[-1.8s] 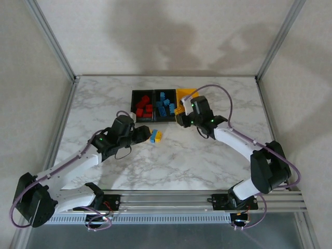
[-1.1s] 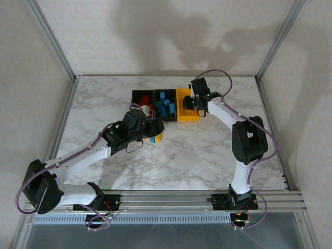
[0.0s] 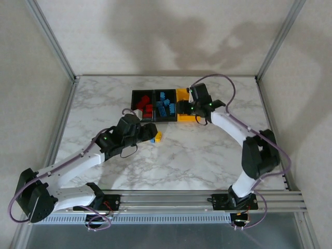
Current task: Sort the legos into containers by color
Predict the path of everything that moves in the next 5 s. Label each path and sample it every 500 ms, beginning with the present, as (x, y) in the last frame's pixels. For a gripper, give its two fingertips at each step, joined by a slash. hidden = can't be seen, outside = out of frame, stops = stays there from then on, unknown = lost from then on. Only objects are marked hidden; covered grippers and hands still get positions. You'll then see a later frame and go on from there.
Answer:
robot's left gripper: (145, 131)/(155, 128) (136, 136)/(145, 133) (134, 137)/(144, 133) (133, 137)/(143, 134) (133, 138)/(143, 134) (133, 138)/(143, 134) (135, 137)/(145, 134) (149, 130)/(159, 127) (156, 128)/(165, 125) stops
robot's right gripper: (179, 108)/(189, 109) (162, 133)/(172, 129) (153, 138)/(162, 129) (153, 139)/(161, 131) (152, 144)/(159, 136) (153, 143)/(158, 137) (160, 133)/(165, 128) (182, 101)/(189, 100) (187, 95)/(194, 95) (185, 95)/(194, 96) (184, 92)/(195, 93)

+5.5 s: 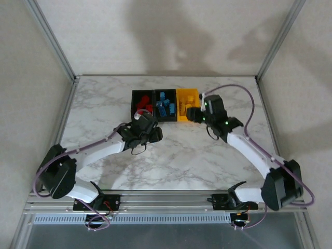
robot's left gripper: (149, 136)/(159, 134) (153, 133)/(163, 132) (152, 134)/(162, 134) (155, 133)/(162, 133) (155, 132)/(164, 132) (155, 134)/(160, 135) (157, 132)/(161, 133) (163, 105)/(166, 105) (165, 104)/(168, 104) (161, 106)/(168, 106) (136, 119)/(149, 115)
robot's right gripper: (189, 111)/(200, 111) (195, 133)/(205, 134) (196, 133)/(206, 134) (196, 133)/(206, 133) (196, 135)/(205, 136) stops

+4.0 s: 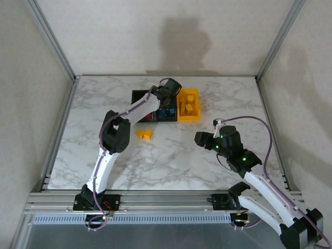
small yellow lego brick: (140, 133) (140, 133) (140, 133) (141, 132) (144, 128) (148, 123) (154, 119) (170, 115) (186, 110) (190, 110) (190, 111)
robot's left gripper: (165, 104)/(168, 104) (161, 106)/(168, 106) (137, 118)/(149, 114) (132, 136)/(145, 127) (132, 138)/(142, 130) (135, 133)/(140, 130) (151, 114)/(156, 111) (172, 106)/(177, 104) (186, 105)/(190, 103) (188, 107)/(195, 104) (187, 106)/(195, 103)
robot's right gripper: (196, 134)/(206, 135) (196, 135)/(206, 136) (194, 134)/(203, 135) (193, 134)/(202, 134) (194, 134)/(203, 135) (194, 135)/(204, 136) (194, 135)/(203, 135) (200, 132)/(209, 134) (204, 133)/(214, 135) stops

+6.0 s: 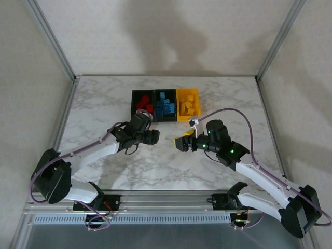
robot's left gripper: (141, 132)/(155, 134) (140, 135)/(153, 137) (147, 133)/(152, 134) (149, 132)/(153, 133) (163, 112)/(168, 113) (181, 101)/(185, 102) (188, 98)/(192, 98) (183, 97)/(190, 98) (177, 99)/(188, 100) (143, 104)/(162, 104) (92, 124)/(111, 116)
robot's right gripper: (174, 140)/(183, 135) (176, 139)/(185, 134) (178, 139)/(186, 134) (179, 139)/(188, 134) (189, 132)/(199, 131) (197, 125)/(207, 126) (199, 125)/(210, 127) (203, 126)/(213, 128) (202, 125)/(215, 128) (202, 119)/(218, 123) (230, 117)/(249, 124)

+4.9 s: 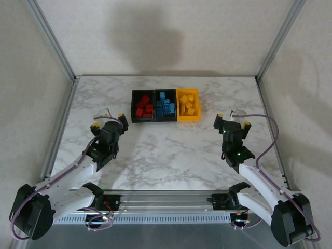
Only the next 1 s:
robot's left gripper: (99, 122)/(118, 115) (82, 130)/(99, 120) (89, 124)/(107, 117)
robot's right gripper: (223, 115)/(242, 121) (230, 125)/(248, 132) (229, 119)/(247, 123)

